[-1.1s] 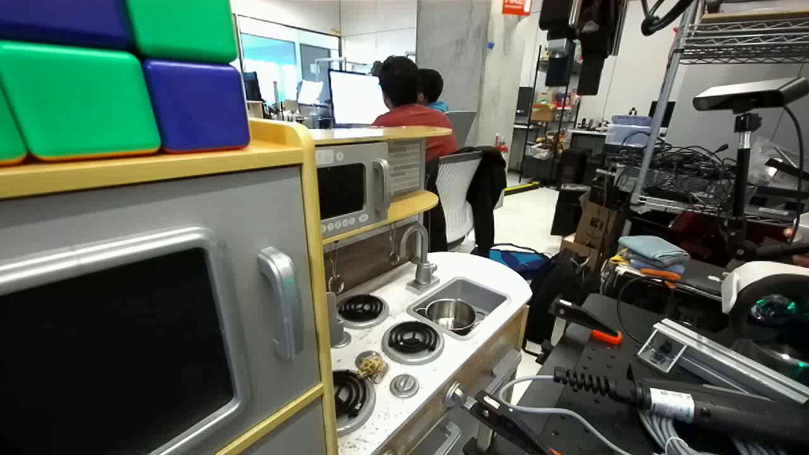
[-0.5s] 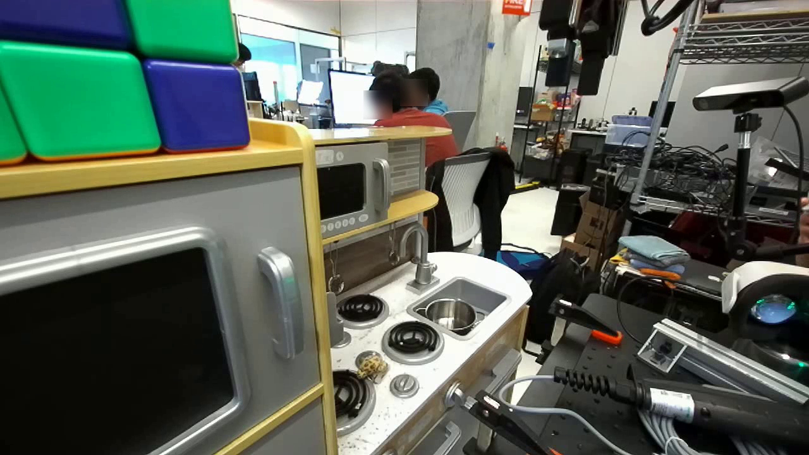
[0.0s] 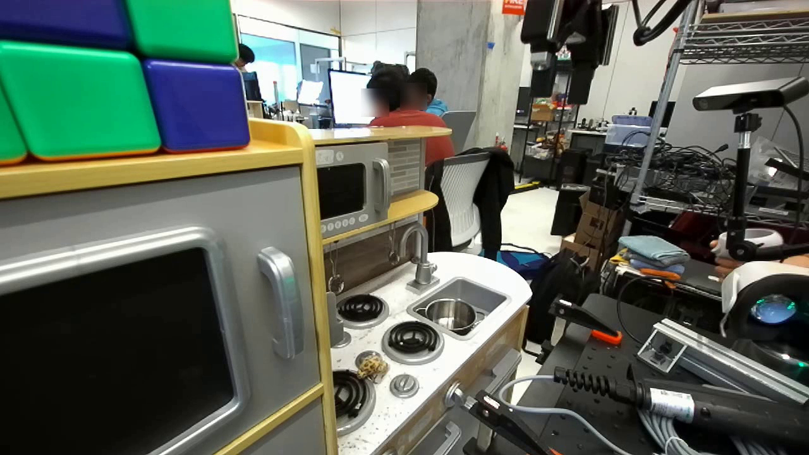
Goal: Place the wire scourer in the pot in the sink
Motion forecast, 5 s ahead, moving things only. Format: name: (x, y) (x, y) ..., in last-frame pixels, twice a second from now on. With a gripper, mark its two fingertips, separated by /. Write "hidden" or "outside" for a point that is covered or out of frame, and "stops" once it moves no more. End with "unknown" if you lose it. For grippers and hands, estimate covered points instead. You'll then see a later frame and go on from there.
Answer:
gold wire scourer: (372, 368) (372, 368) (372, 368) (372, 368) (372, 368) (372, 368) (372, 368) (370, 367) (383, 341) (420, 278) (459, 246)
gripper: (577, 103)/(543, 98) (506, 178)/(462, 183) (466, 214)/(420, 223) (458, 244)/(410, 253) (438, 311)/(394, 321) (405, 335)/(359, 342) (396, 346)/(351, 353) (392, 360)/(354, 368) (377, 363)/(364, 366) (415, 282)/(411, 283) (463, 245)/(459, 245)

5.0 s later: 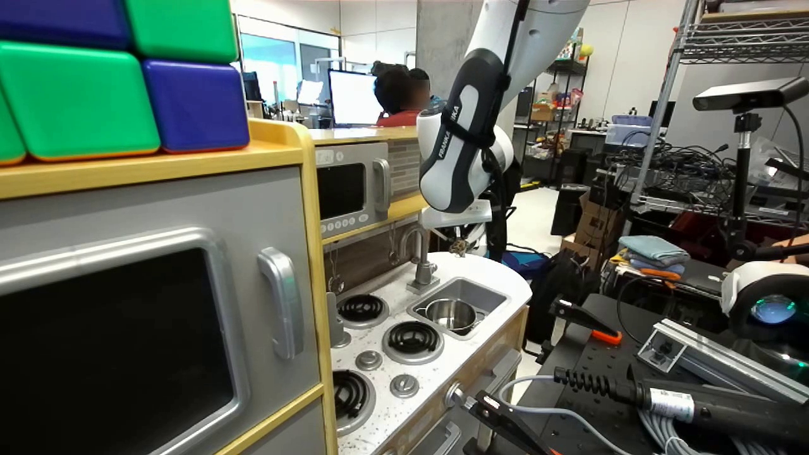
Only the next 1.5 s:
gold wire scourer: (459, 246) (455, 261) (457, 311) (458, 325)
gripper: (463, 245)/(459, 245) (462, 258)/(458, 259) (461, 261)/(441, 263) (480, 243)/(442, 254)

